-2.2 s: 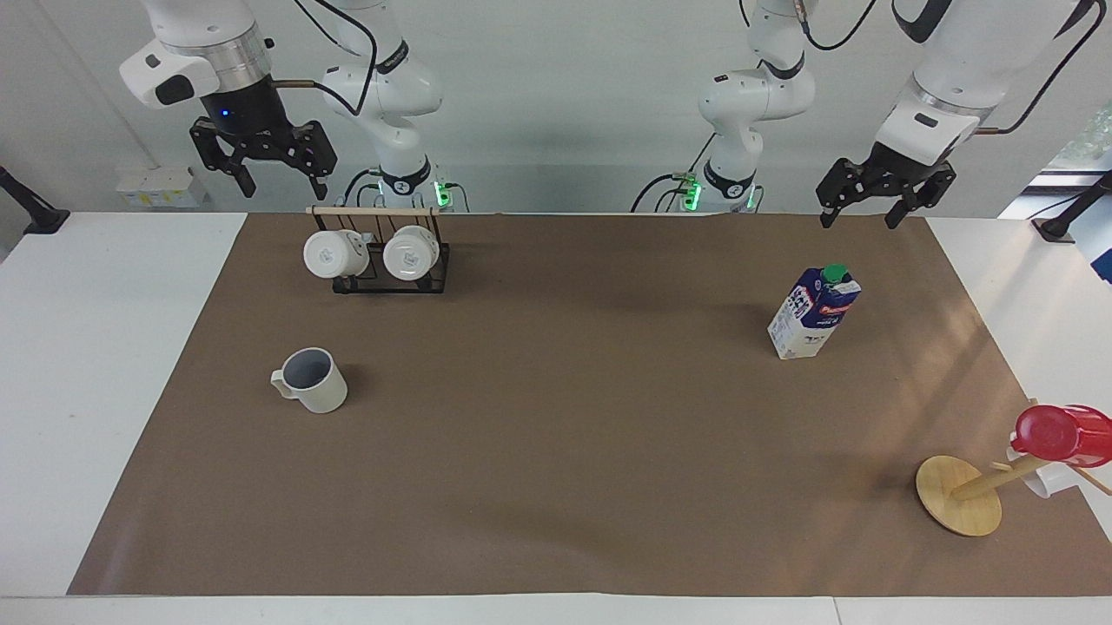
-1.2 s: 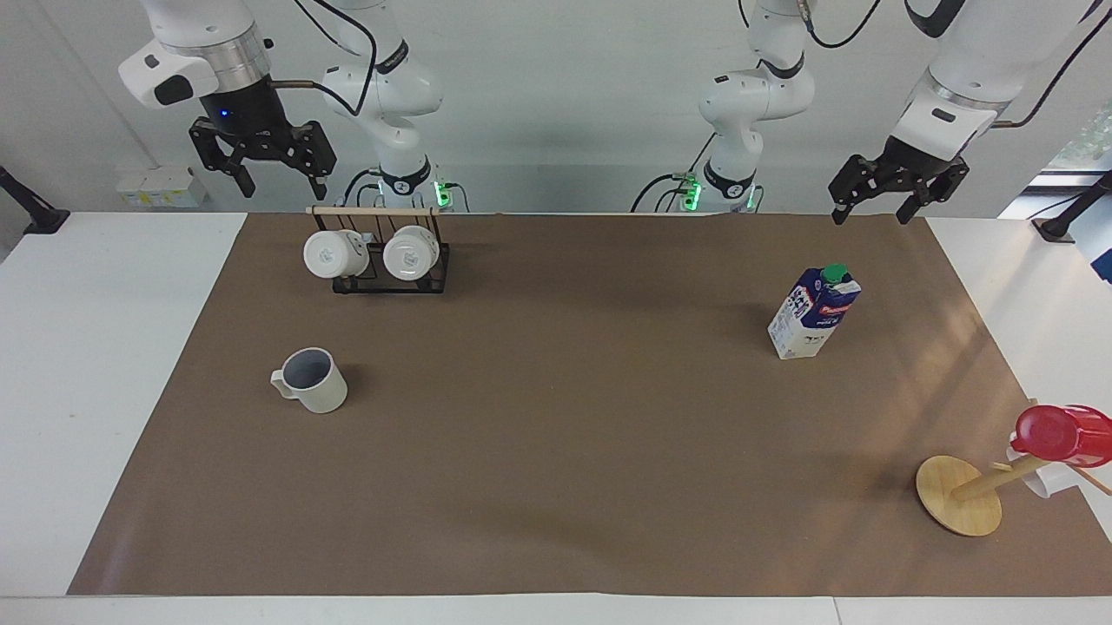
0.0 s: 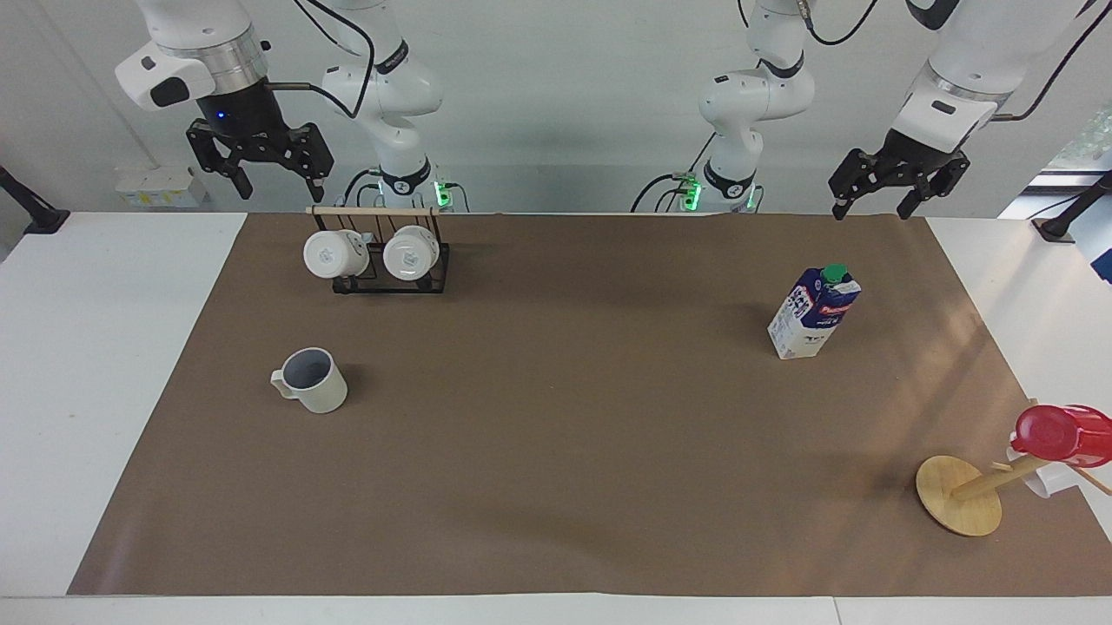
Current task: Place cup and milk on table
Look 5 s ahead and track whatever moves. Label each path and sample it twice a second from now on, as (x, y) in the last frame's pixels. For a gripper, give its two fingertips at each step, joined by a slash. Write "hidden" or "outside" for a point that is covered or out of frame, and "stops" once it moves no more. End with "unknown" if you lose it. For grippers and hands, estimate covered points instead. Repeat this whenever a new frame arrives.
white mug with dark interior: (313, 380) (313, 380) (313, 380) (313, 380) (313, 380) (313, 380) (313, 380) (314, 380) (353, 376) (412, 366) (500, 346)
robot's left gripper: (841, 214)/(901, 213) (841, 214)/(901, 213) (841, 214)/(901, 213) (841, 214)/(901, 213) (841, 214)/(901, 213) (841, 213)/(900, 212) (837, 218)/(894, 215) (826, 243)/(879, 239) (822, 258)/(874, 254) (820, 275)/(870, 272) (810, 291)/(858, 288)
robot's right gripper: (247, 198)/(313, 202) (242, 219)/(309, 222) (257, 289)/(322, 292) (288, 361)/(346, 363) (306, 376)/(358, 379) (310, 378)/(360, 379) (324, 381)/(353, 382) (337, 382)/(339, 382) (341, 385)/(344, 385) (439, 363)/(441, 363) (525, 342)/(527, 342)

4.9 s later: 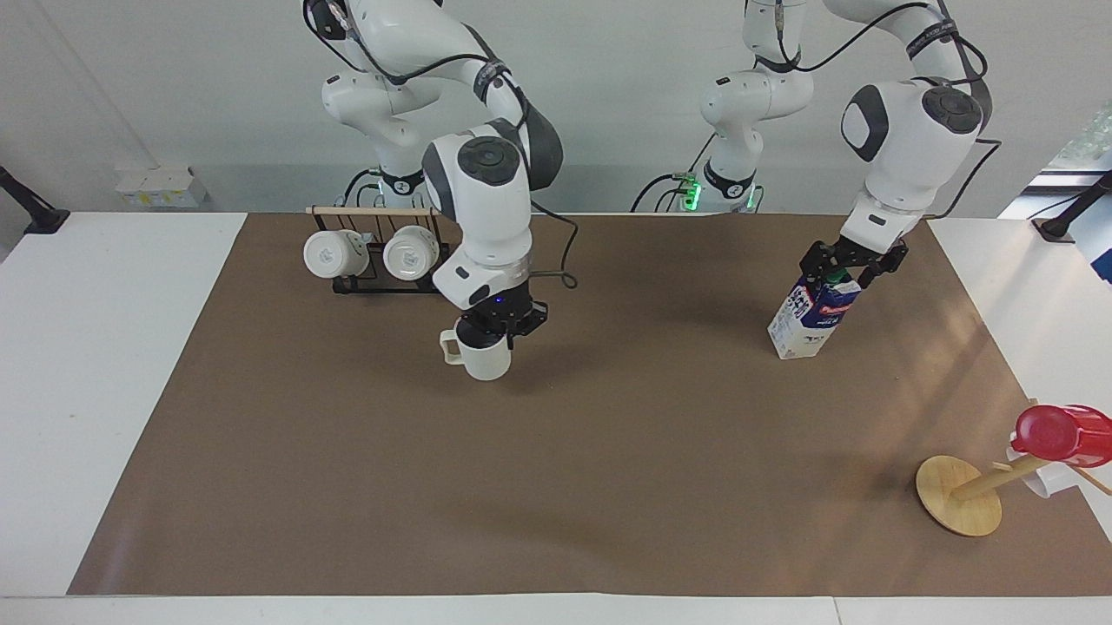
white mug with dark interior: (481, 349) (560, 335) (584, 337) (598, 335) stops
blue and white milk carton: (813, 312) (813, 312) (815, 312) (816, 313) (804, 314) (740, 305) (695, 303) (680, 307) (674, 316) stops
robot's left gripper: (811, 289)/(860, 285) (811, 293)/(855, 290) (817, 295)/(844, 294) (819, 296)/(845, 294) (801, 293)/(827, 290) (734, 283)/(760, 279) (692, 278)/(718, 276) (668, 288)/(693, 286) (667, 299)/(691, 296) (672, 305)/(696, 302) (671, 310)/(695, 306)
robot's right gripper: (505, 346)/(507, 346) (585, 336)/(587, 336) (616, 339)/(618, 340) (620, 341)/(628, 341) (604, 336)/(648, 341) (568, 325)/(621, 333) (451, 312)/(506, 323) (345, 280)/(403, 292) (275, 252)/(336, 261) (264, 209)/(328, 219) (265, 205)/(329, 214)

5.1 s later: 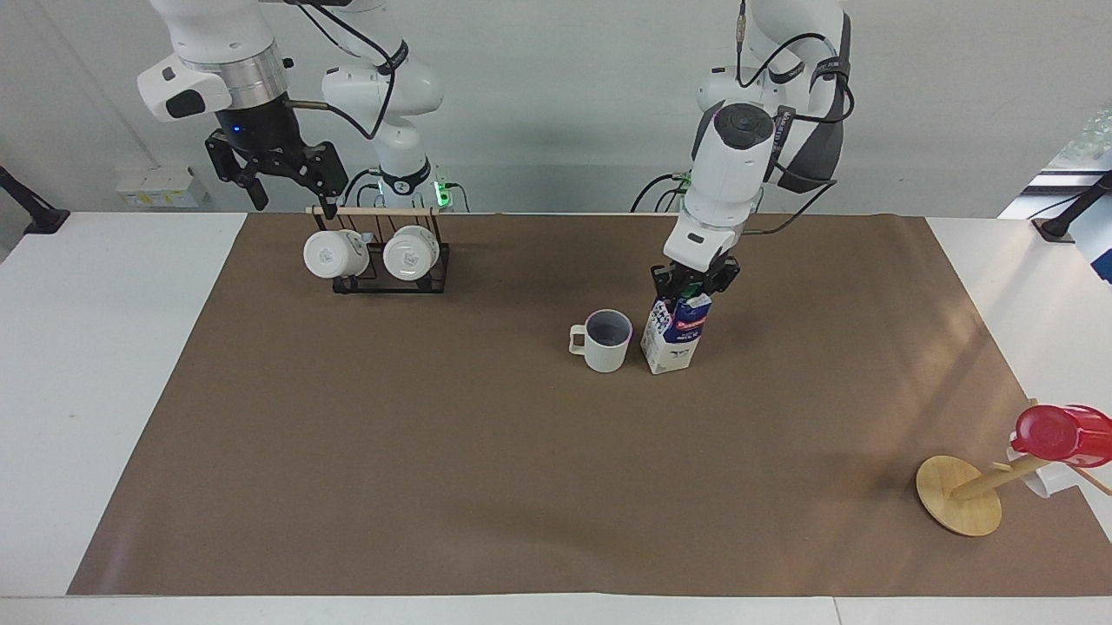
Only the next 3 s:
robot's left gripper: (669, 309)/(696, 306) (664, 296)/(714, 290) (725, 261)/(782, 259) (806, 246)/(865, 248) (830, 228)/(890, 230) stops

